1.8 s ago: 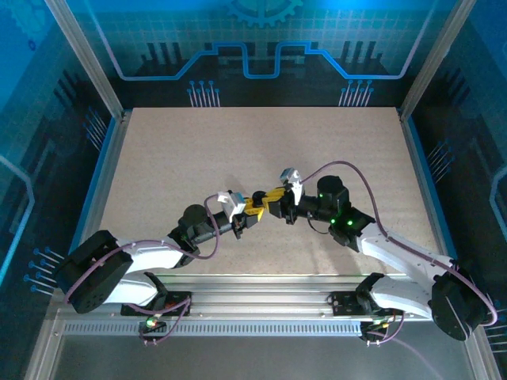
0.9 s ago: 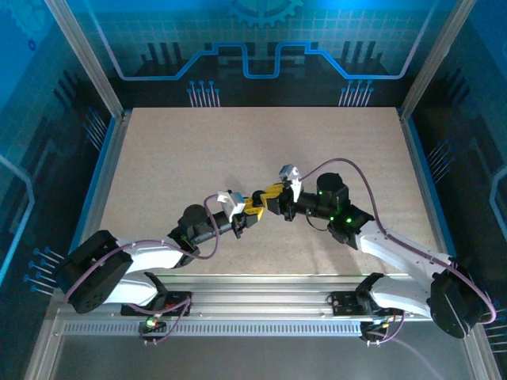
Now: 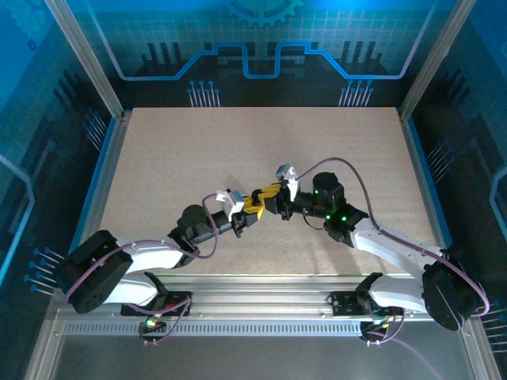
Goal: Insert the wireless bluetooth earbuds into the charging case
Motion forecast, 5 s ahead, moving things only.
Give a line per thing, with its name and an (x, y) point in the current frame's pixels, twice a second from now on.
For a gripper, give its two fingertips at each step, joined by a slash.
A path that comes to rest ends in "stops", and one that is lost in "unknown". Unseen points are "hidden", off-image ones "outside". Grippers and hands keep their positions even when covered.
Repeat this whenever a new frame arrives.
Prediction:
black charging case: (258, 197) (257, 196) (250, 196) (244, 202) (242, 203) (241, 207) (242, 206) stops
black earbud: (259, 194) (261, 192) (269, 196) hidden hidden (306, 237) stops
robot's left gripper: (260, 202)/(262, 206) (259, 201)/(262, 204) (250, 200)/(253, 203) (244, 206)/(247, 210) (242, 208)/(245, 212) (240, 212)/(243, 215) (241, 209)/(244, 212) stops
robot's right gripper: (260, 196)/(262, 192) (261, 194)/(263, 191) (269, 199)/(272, 196) (291, 217)/(295, 215) (301, 230)/(305, 229) (304, 233)/(310, 233) (302, 223)/(312, 225) (306, 225)/(315, 232) (305, 230)/(312, 236) stops

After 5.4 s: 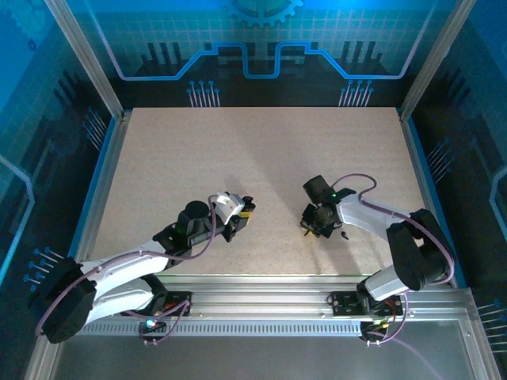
black charging case: (248, 204) (255, 207) (260, 203) (263, 200) stops
black earbud: (307, 232) hidden hidden hidden hidden hidden hidden hidden hidden hidden (277, 195)
robot's left gripper: (247, 209)/(249, 212) (254, 211)/(257, 215) (260, 207)/(262, 210) (262, 204)/(265, 208) stops
robot's right gripper: (306, 228)/(310, 230) (298, 204)/(301, 206) (284, 198)/(287, 198) (271, 196)/(274, 195) (264, 194)/(267, 193) (265, 193)/(269, 192) (266, 194)/(269, 193) (266, 196)/(269, 195) (272, 196)/(275, 195) (277, 195)/(280, 194) (279, 196)/(283, 193)

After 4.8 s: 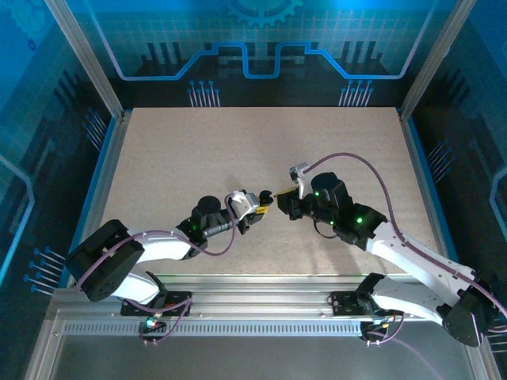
black earbud: (276, 196) (275, 196) (271, 199) (270, 201) (269, 202) stops
robot's right gripper: (278, 195)/(282, 194) (276, 195)/(279, 191) (273, 202)/(275, 197) (273, 205)/(274, 199) (271, 207)/(272, 201) (272, 207)/(272, 203) (275, 204)/(276, 200) (273, 207)/(274, 202) (272, 206)/(273, 202) (273, 209)/(274, 205) (272, 212)/(273, 206)

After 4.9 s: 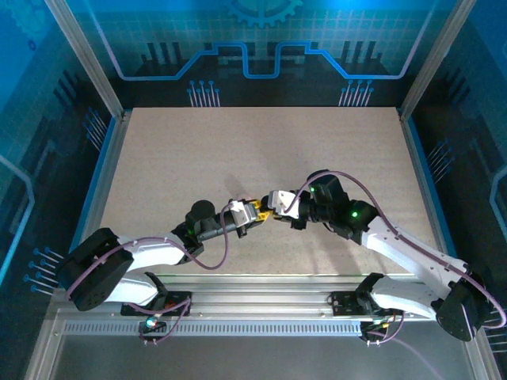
black charging case: (267, 203) (267, 201) (267, 199) (266, 198) (265, 198) (265, 198) (265, 198) (263, 199) (259, 199) stops
black earbud: (269, 206) (269, 204) (269, 202) (269, 202) (268, 201) (268, 201) (267, 202) (265, 202) (261, 202) stops
robot's left gripper: (266, 206)/(268, 211) (266, 204)/(267, 208) (265, 202)/(267, 207) (265, 201)/(267, 206) (264, 202)/(266, 206) (264, 201)/(266, 206) (264, 201)/(266, 206) (261, 201)/(264, 205) (259, 202)/(261, 206) (255, 204)/(258, 208) (254, 205)/(257, 210)
robot's right gripper: (272, 211)/(273, 207) (273, 213)/(275, 201) (279, 219)/(282, 206) (275, 215)/(277, 202) (272, 215)/(274, 203) (269, 217)/(271, 206) (267, 215)/(268, 204) (274, 209)/(277, 198) (307, 200)/(317, 198) (334, 218)/(346, 223) (336, 223)/(348, 228)

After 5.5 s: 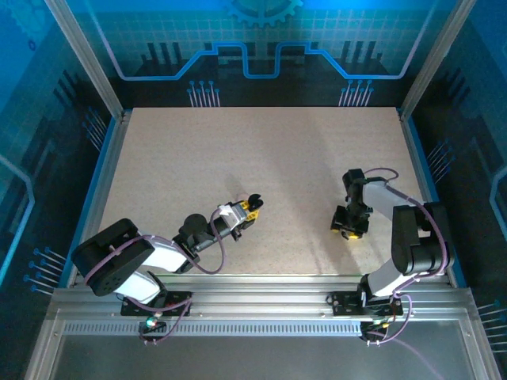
black charging case: (255, 202) (254, 202) (254, 202) (254, 202) (254, 203) (253, 203) (254, 202) (259, 198) (266, 187) (268, 182) (268, 181)
black earbud: (257, 204) (257, 204) (257, 204) (256, 205) (256, 205) (256, 205) (257, 205) (262, 201) (269, 189) (271, 184) (270, 183)
black earbud: (345, 235) (337, 235) (337, 235) (337, 235) (337, 235) (337, 236) (336, 234) (327, 218) hidden hidden hidden
robot's left gripper: (254, 205)/(257, 210) (254, 205)/(257, 210) (254, 205)/(257, 209) (253, 204)/(256, 209) (253, 205)/(256, 209) (253, 205)/(256, 210) (253, 205)/(256, 210) (258, 202)/(261, 206) (266, 189)/(269, 194) (268, 185)/(271, 190) (268, 185)/(271, 189)
robot's right gripper: (336, 231)/(349, 235) (330, 232)/(341, 236) (333, 228)/(341, 231) (334, 229)/(341, 232) (336, 231)/(341, 233) (336, 233)/(341, 235) (337, 234)/(341, 235) (322, 207)/(326, 208) (291, 186)/(295, 186) (274, 175)/(278, 176) (272, 173)/(276, 173)

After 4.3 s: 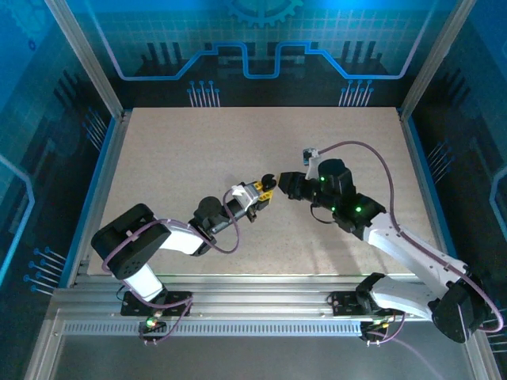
black charging case: (269, 182) (268, 181) (267, 180) (265, 178) (265, 177) (265, 177) (266, 180) (263, 181) (251, 184) (237, 187) (231, 188)
black earbud: (271, 184) (270, 183) (269, 182) (268, 181) (267, 180) (267, 180) (268, 183) (265, 184) (253, 186) (239, 189) (233, 190)
robot's left gripper: (268, 186)/(271, 190) (268, 185)/(271, 189) (267, 183)/(271, 188) (267, 182)/(270, 187) (266, 181)/(269, 185) (265, 181)/(269, 185) (266, 184)/(270, 188) (267, 187)/(270, 191) (251, 186)/(255, 189) (237, 191)/(241, 194) (231, 191)/(235, 194)
robot's right gripper: (279, 177)/(282, 177) (272, 173)/(275, 173) (272, 173)/(276, 173) (272, 174)/(276, 175) (272, 178)/(275, 178) (271, 179)/(275, 180) (273, 179)/(276, 179) (274, 180)/(279, 180) (286, 201)/(294, 202) (291, 222)/(301, 229) (283, 225)/(290, 234)

